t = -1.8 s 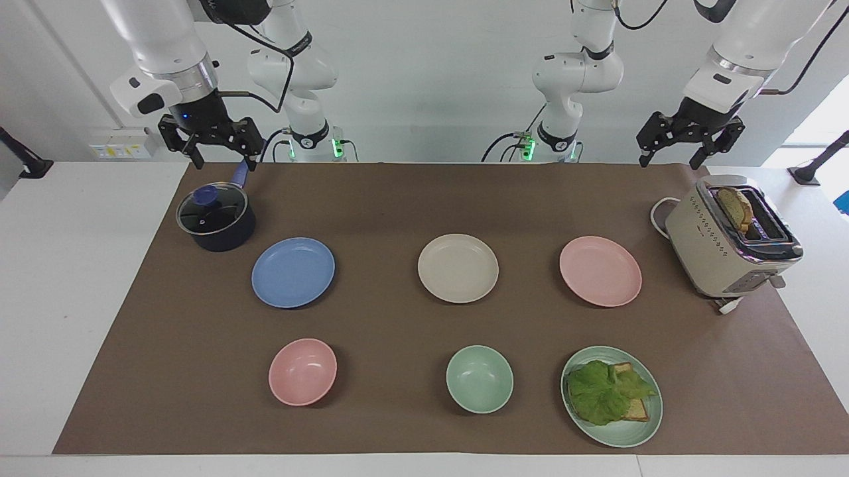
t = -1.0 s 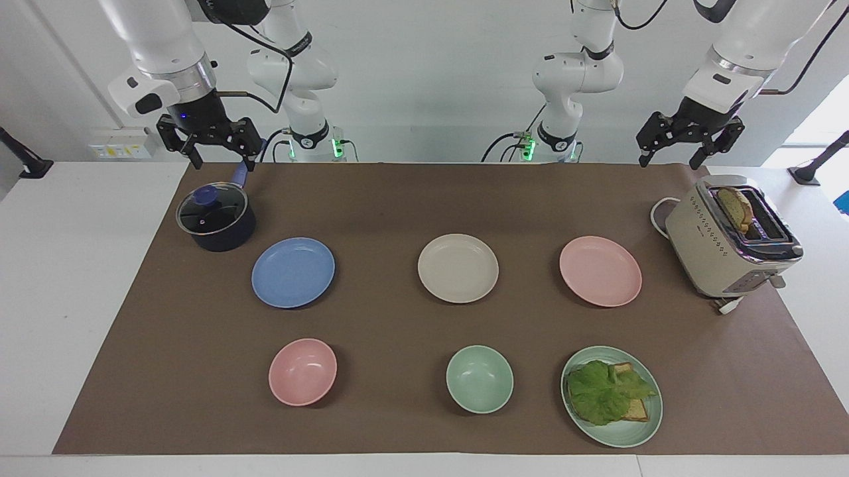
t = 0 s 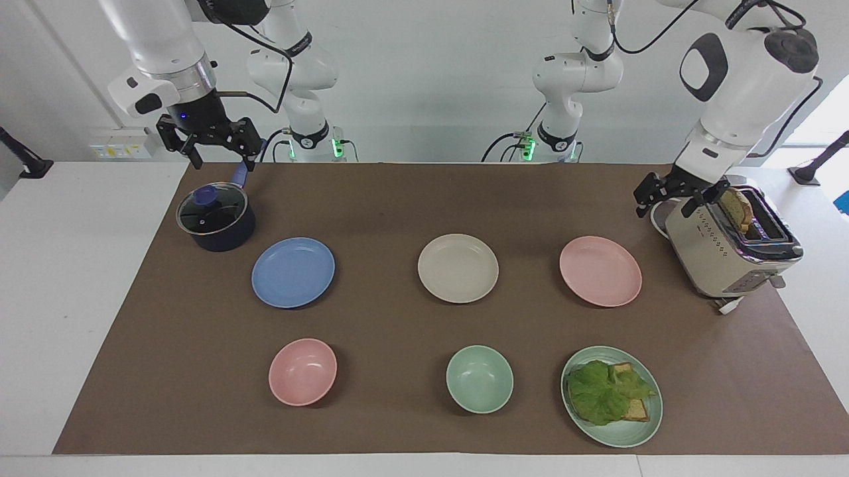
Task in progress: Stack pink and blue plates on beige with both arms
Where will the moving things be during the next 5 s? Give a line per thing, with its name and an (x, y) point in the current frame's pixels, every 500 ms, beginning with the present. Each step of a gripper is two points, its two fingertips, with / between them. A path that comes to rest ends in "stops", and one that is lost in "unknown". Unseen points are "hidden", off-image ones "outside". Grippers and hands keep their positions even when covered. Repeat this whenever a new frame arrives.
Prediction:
pink plate: (600, 270) (600, 270) (600, 270) (600, 270) (608, 274) (598, 256) (501, 249) (476, 252) (462, 257) stops
robot's left gripper: (642, 213)/(685, 213) (635, 264)/(670, 261) (623, 271)/(656, 268) (629, 274)/(644, 273) (646, 271)/(648, 271) (648, 249)/(650, 249) (541, 246)/(543, 246) (505, 251)/(507, 251) (500, 257)/(501, 257) stops
robot's right gripper: (201, 165)/(250, 168) (201, 165)/(250, 168) (201, 166)/(250, 168) (198, 167)/(247, 169) (197, 168)/(246, 171) (197, 168)/(246, 171) (196, 168)/(246, 171) (195, 168)/(244, 171) (188, 168)/(236, 171) (186, 175)/(235, 178) (185, 176)/(234, 179)

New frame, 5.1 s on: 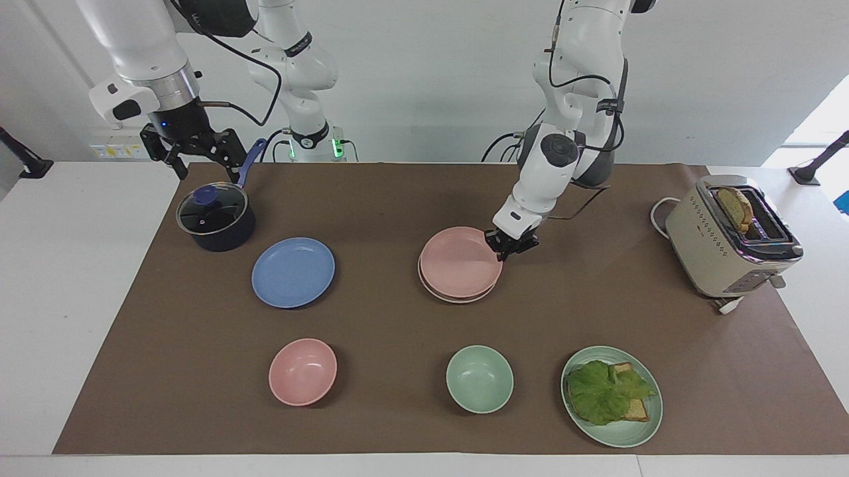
blue plate: (293, 272) (293, 272) (293, 272) (293, 272) (293, 272) (293, 272) (293, 272) (298, 272) (324, 267) (370, 257) (412, 258)
robot's left gripper: (499, 261)/(501, 261) (488, 260)/(513, 261) (525, 260)/(562, 259) (596, 230)/(638, 229) (624, 207)/(667, 207) (637, 167)/(684, 168) (641, 160)/(688, 161) stops
robot's right gripper: (186, 176)/(234, 180) (186, 177)/(235, 180) (186, 177)/(234, 181) (195, 198)/(241, 202) (222, 247)/(263, 249) (232, 269)/(269, 269) (239, 278)/(264, 276) (255, 278)/(257, 278) (278, 268)/(279, 267) (331, 257)/(333, 257) (368, 259)/(370, 259)

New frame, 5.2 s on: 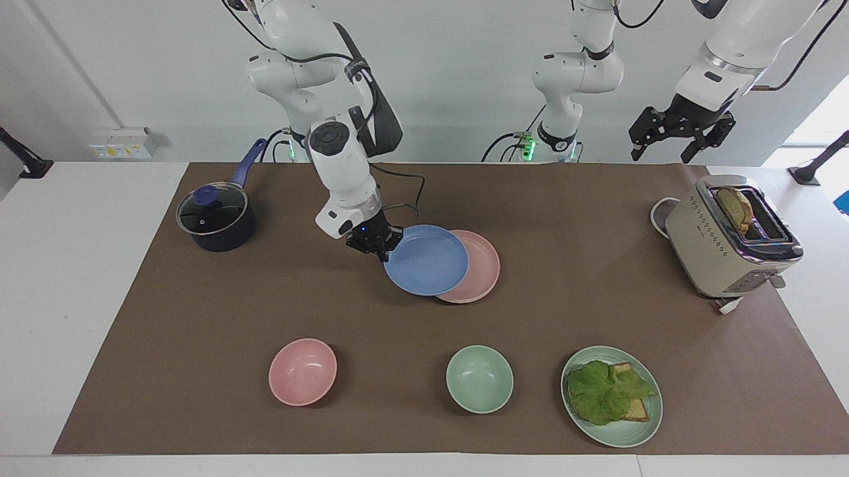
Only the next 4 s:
blue plate: (426, 260) (454, 261) stops
robot's right gripper: (384, 260)/(386, 259) (412, 259)/(413, 259) (415, 262)/(416, 262) (419, 260)/(423, 260) (412, 259)/(432, 259) (372, 259)/(409, 258) (276, 224)/(316, 229) (233, 177)/(276, 183) (212, 171)/(259, 177)

